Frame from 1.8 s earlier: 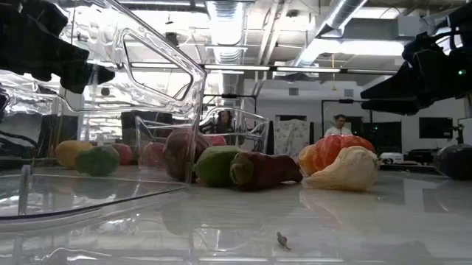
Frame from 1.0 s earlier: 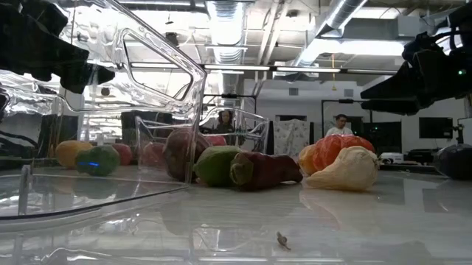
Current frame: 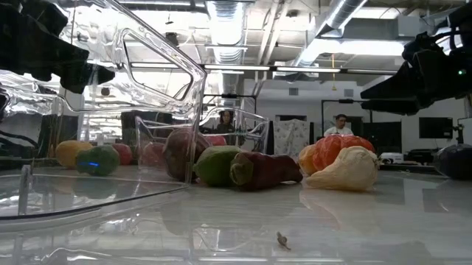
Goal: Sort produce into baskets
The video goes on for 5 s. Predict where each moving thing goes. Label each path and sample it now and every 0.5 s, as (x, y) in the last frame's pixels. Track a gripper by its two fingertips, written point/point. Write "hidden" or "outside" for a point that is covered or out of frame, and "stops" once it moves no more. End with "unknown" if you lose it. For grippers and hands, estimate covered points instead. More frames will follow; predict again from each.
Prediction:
robot's left gripper: (114, 75)/(90, 60) (113, 76)/(91, 57) (112, 74)/(87, 49) (115, 61)/(94, 31) (116, 41)/(93, 8) (120, 36)/(103, 8) (120, 38)/(107, 10) (120, 46)/(105, 19) (120, 34)/(108, 6) (120, 27)/(117, 4) (119, 20)/outside
robot's right gripper: (361, 98)/(362, 108) (361, 98)/(362, 108) (359, 93)/(362, 108) (356, 94)/(365, 111) (353, 80)/(363, 100) (346, 60)/(349, 85) (321, 64)/(326, 84) (302, 89)/(309, 100) (290, 84)/(299, 94) (282, 62)/(290, 71) (281, 68)/(289, 77)

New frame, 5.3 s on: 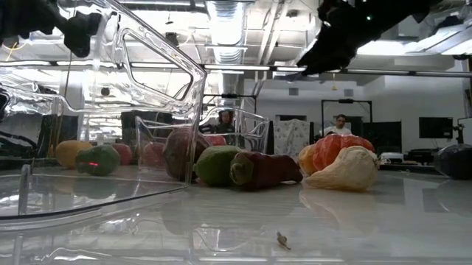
robot's left gripper: (114, 18)/outside (116, 20)/outside (116, 27)/(94, 2) (112, 29)/(91, 6) (110, 30)/(90, 8) (109, 25)/outside (108, 19)/outside (102, 11)/outside outside (111, 23)/outside (126, 28)/outside
robot's right gripper: (297, 67)/(302, 76) (307, 76)/(311, 84) (312, 93)/(315, 100) (318, 96)/(319, 107) (330, 102)/(327, 116) (335, 112)/(328, 122) (345, 127)/(330, 134) (341, 131)/(327, 137) (342, 128)/(324, 131) (356, 134)/(336, 129) (344, 167)/(330, 156)

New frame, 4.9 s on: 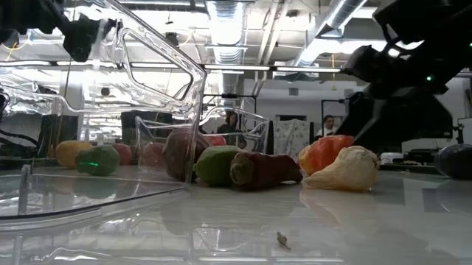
red-orange pumpkin: (339, 156) (337, 155) (317, 114) (249, 102) (146, 128) (114, 139) (108, 145) stops
orange squash: (324, 160) (324, 160) (324, 160) (324, 160) (324, 160) (324, 160) (324, 160) (309, 137) (292, 113) (257, 65) (148, 42)
robot's left gripper: (122, 25)/outside (133, 28)/outside (137, 10)/outside (138, 11)/outside (136, 17)/outside (134, 22)/outside (135, 24)/outside (134, 27)/outside stops
robot's right gripper: (347, 160)/(331, 150) (343, 159)/(333, 152) (323, 109)/(314, 113) outside/(246, 21) outside/(171, 22) (272, 53)/(265, 65) (316, 133)/(312, 126) (337, 177)/(326, 166) (316, 151)/(311, 146) (268, 63)/(265, 69) (184, 8)/(182, 28)

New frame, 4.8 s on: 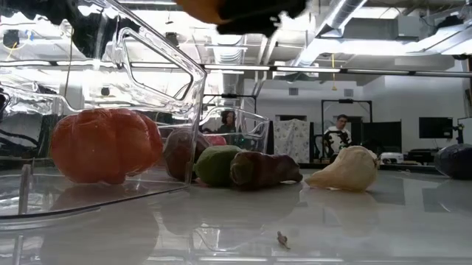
orange squash: (209, 2) (26, 121) (6, 146) stops
robot's left gripper: (136, 28)/outside (119, 68)/(101, 38) (96, 115)/(98, 108) (96, 128)/(105, 126) (82, 137)/(76, 144) (76, 145)/(65, 151) (77, 145)/(70, 149) (81, 142)/(73, 146) (88, 146)/(70, 156) (86, 149)/(75, 156) (85, 127)/(78, 128)
robot's right gripper: (215, 14)/(212, 30) (190, 27)/(188, 45) (262, 66)/(258, 77) (289, 84)/(279, 90) (296, 94)/(284, 99) (290, 87)/(279, 92) stops

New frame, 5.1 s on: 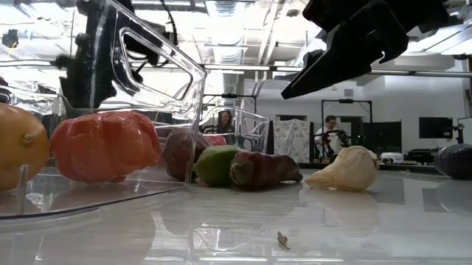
yellow lemon: hidden hidden (99, 45) (132, 48) (175, 86) (174, 134) (165, 153) stops
robot's left gripper: (84, 124)/(77, 123) (107, 90)/(97, 80) (98, 61)/(81, 36) (131, 62)/(118, 52) (179, 86)/(181, 86) (175, 94)/(181, 95) (150, 108)/(159, 109) (126, 131)/(139, 137) (117, 140)/(134, 147) (116, 143)/(130, 148) (121, 145)/(134, 151)
robot's right gripper: (292, 90)/(282, 96) (300, 68)/(291, 76) (303, 78)/(295, 83) (300, 73)/(293, 80) stops

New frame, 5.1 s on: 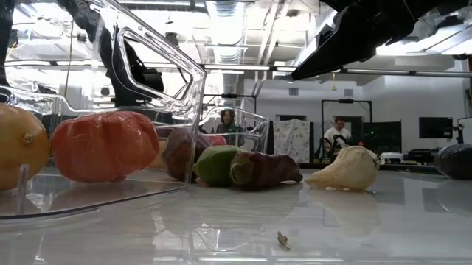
red apple: hidden hidden hidden hidden hidden hidden hidden (167, 101) (188, 131) (230, 151) (223, 152)
robot's left gripper: (123, 146)/(134, 152) (126, 147)/(134, 149) (118, 142)/(123, 143) (131, 124)/(143, 125) (121, 143)/(139, 147) (115, 150)/(130, 155) (125, 138)/(136, 141) (159, 104)/(167, 97) (170, 100)/(177, 91) (147, 106)/(154, 105) (131, 133)/(128, 140)

